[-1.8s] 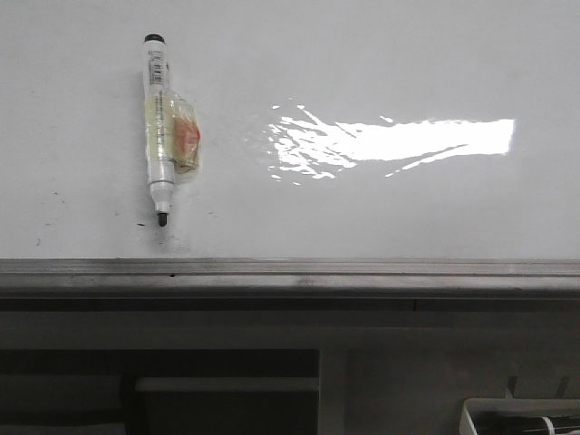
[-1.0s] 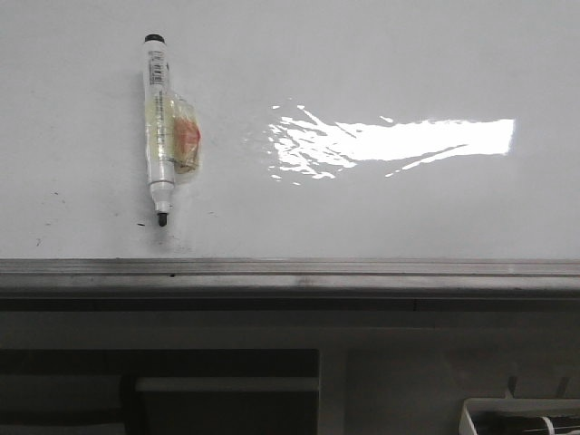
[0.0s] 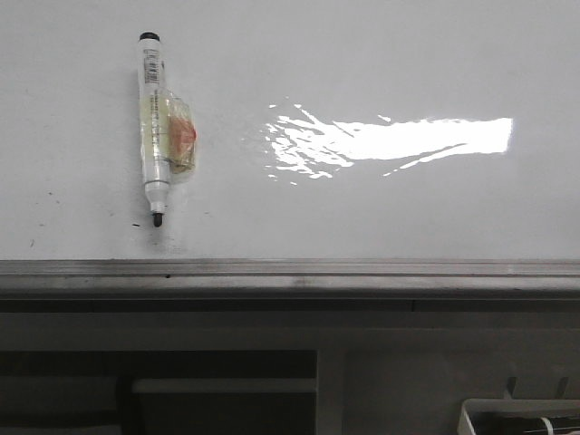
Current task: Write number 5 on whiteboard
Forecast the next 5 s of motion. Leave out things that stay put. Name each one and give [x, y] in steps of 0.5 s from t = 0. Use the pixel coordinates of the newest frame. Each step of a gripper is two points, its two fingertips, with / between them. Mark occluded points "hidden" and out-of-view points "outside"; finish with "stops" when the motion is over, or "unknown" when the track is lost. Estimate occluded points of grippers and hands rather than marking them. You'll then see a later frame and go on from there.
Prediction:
white marker with taped red magnet: [158, 130] [158, 130] [158, 130] [158, 130] [158, 130] [157, 129] [156, 128] [268, 118] [331, 120] [344, 122] [347, 116]
left gripper: outside outside outside [115, 188]/[56, 207] [139, 164]/[79, 186] [171, 176]/[117, 192] [172, 203]/[152, 199] [231, 213]/[215, 196] [267, 220]/[251, 196] [276, 221]/[259, 196] [278, 217]/[261, 193]

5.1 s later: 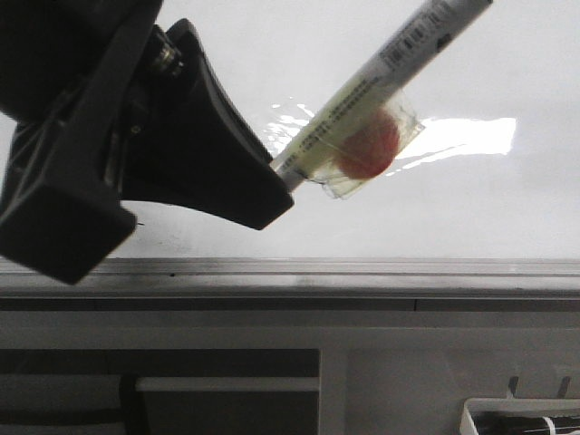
white marker with taped red magnet: [347, 115] [331, 57] [336, 32] [330, 46] [323, 56] [307, 92] [297, 80] [353, 40] [408, 0] [384, 0] [361, 0]
left gripper: [278, 216]/[261, 192] [265, 169]/[248, 145] [273, 148]/[256, 125] [267, 157]/[250, 133] [260, 169]/[244, 145] [246, 195]/[230, 170] [285, 193]/[195, 154] outside outside outside outside
right gripper: outside outside outside [372, 0]/[382, 22] [362, 0]/[379, 27] [333, 16]/[370, 45] [331, 14]/[365, 42] outside outside outside outside

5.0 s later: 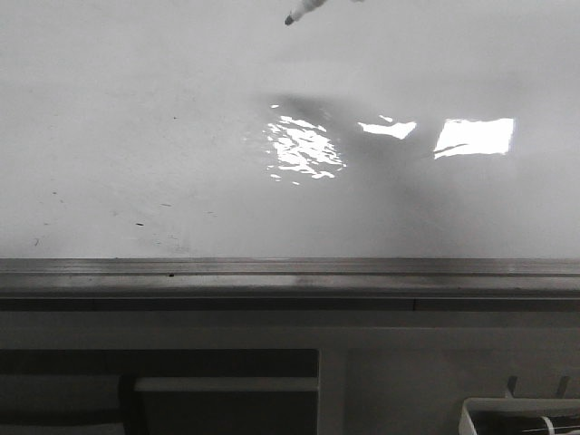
white marker with taped red magnet: [361, 0] [340, 20] [344, 43] [363, 19] [351, 34] [357, 68] [385, 74] [379, 125] [295, 140] [186, 0] [113, 0]
left gripper: outside outside outside outside outside outside outside outside outside [36, 100]/[20, 62] [63, 140]/[78, 73]
right gripper: outside outside [346, 22]/[367, 18] [366, 2]/[385, 0] [346, 17]/[367, 15] [356, 57]/[375, 51] [386, 70]/[404, 63] [386, 135]/[402, 120] [308, 148]/[326, 129] [219, 0]/[249, 0] outside

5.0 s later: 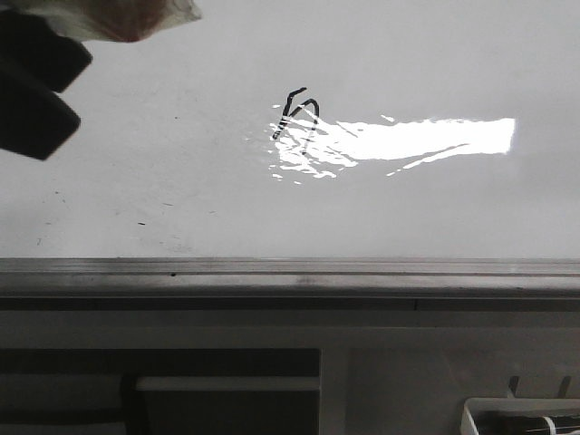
white marker with taped red magnet: [113, 0] [152, 0] [140, 27] [114, 43] [99, 40] [90, 38] [93, 32] [109, 15] [118, 21] [127, 27] [147, 53]
left gripper: [63, 140]/[78, 73] [116, 131]/[114, 70] [125, 138]/[109, 90] [115, 152]/[103, 111] [109, 165]/[116, 123] [106, 173]/[123, 131] [110, 172]/[126, 131] [129, 161]/[136, 124] [153, 139]/[143, 121] [177, 117]/[150, 118] [195, 126]/[166, 129]
right gripper: outside [198, 0]/[240, 0] [166, 21]/[214, 26] [137, 30]/[189, 43] [124, 21]/[179, 42] [116, 16]/[172, 40] [111, 12]/[176, 38] [100, 9]/[199, 45] outside outside outside

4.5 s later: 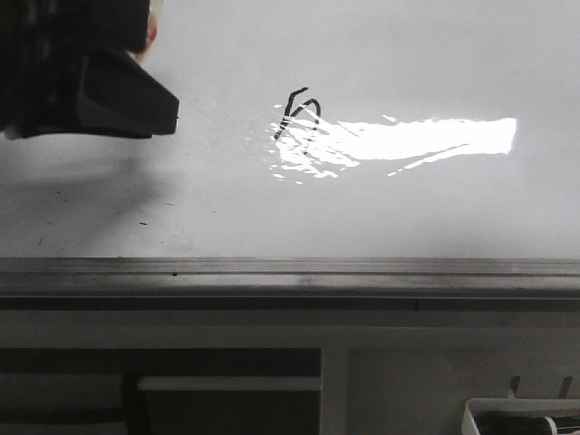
white marker with taped red magnet: [127, 27] [147, 53] [166, 79] [186, 104] [220, 102] [227, 110] [227, 110] hidden hidden hidden hidden
left gripper: [177, 117]/[150, 118] [195, 126]/[166, 129] [214, 136]/[182, 141] [232, 145]/[198, 152] [242, 141]/[197, 154] [248, 140]/[196, 155] [248, 140]/[196, 155] [261, 130]/[187, 158] outside outside outside

